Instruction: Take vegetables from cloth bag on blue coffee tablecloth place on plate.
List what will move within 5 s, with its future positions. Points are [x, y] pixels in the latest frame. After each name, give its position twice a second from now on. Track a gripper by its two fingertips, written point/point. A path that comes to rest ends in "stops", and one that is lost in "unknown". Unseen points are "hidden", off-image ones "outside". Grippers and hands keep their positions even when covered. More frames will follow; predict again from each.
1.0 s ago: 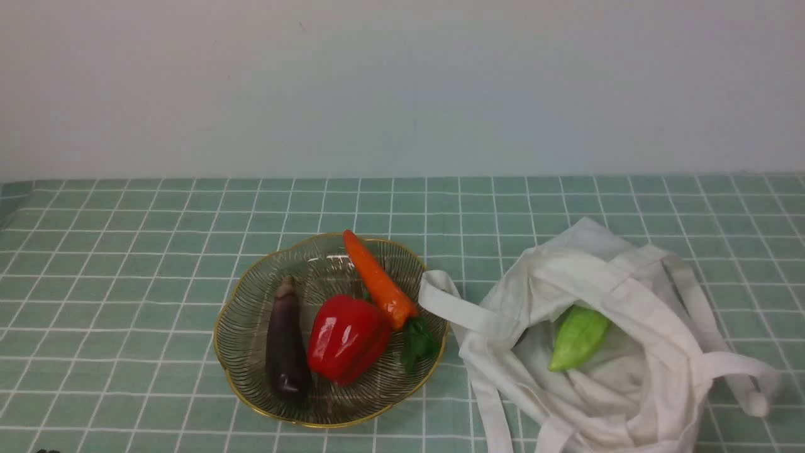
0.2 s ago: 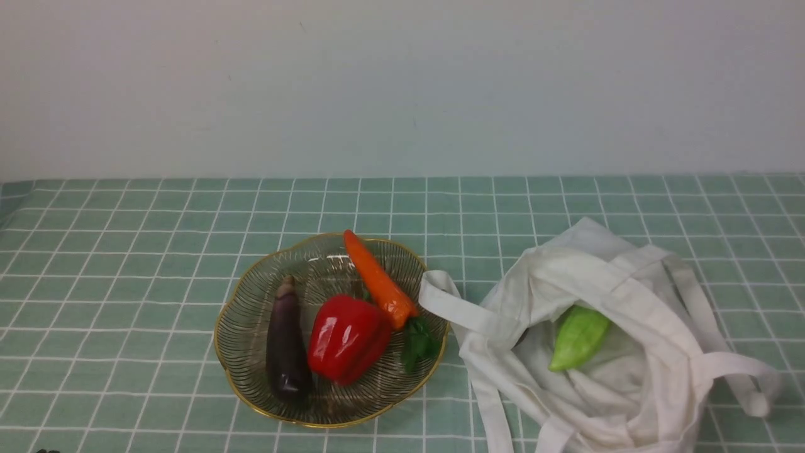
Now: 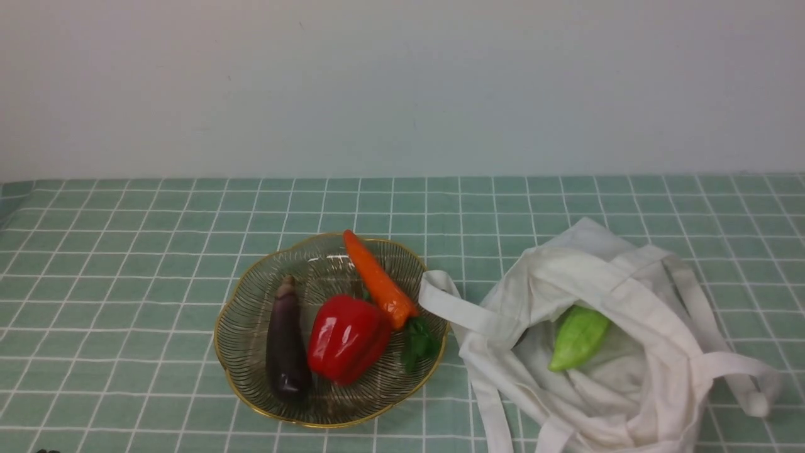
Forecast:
green cucumber: [586, 330] [586, 330] [586, 331] [586, 333] [591, 343] [574, 357] [540, 370] [414, 304] [319, 262] [304, 283] [306, 297]
orange carrot with leaves: [387, 293] [387, 293] [387, 293] [387, 293] [387, 293] [387, 293] [387, 293] [387, 293] [387, 293] [385, 306] [383, 310]
robot's right gripper: outside outside [632, 333]/[633, 333] [576, 347]/[608, 349] [555, 354]/[611, 357] [592, 377]/[632, 378] [563, 437]/[600, 434] [416, 343]/[445, 329] [337, 293]/[366, 278] [304, 301]/[343, 283] [355, 184]/[384, 168]

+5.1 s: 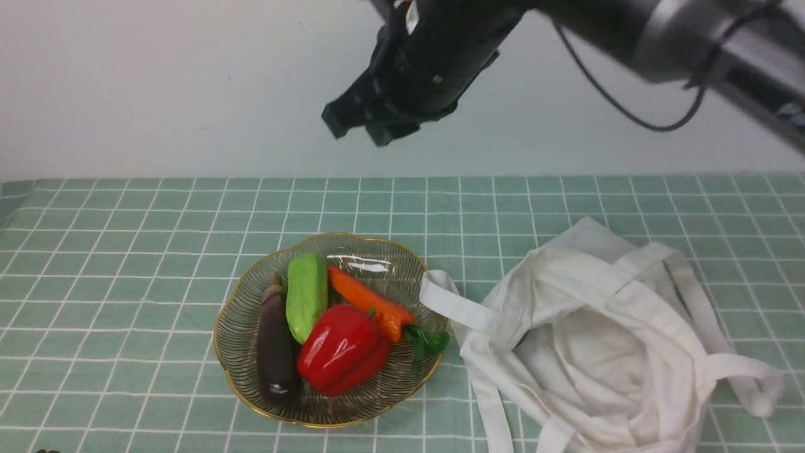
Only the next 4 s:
robot's right gripper: [377, 135]/[389, 129] [680, 46]/[680, 46] outside outside outside outside outside stops

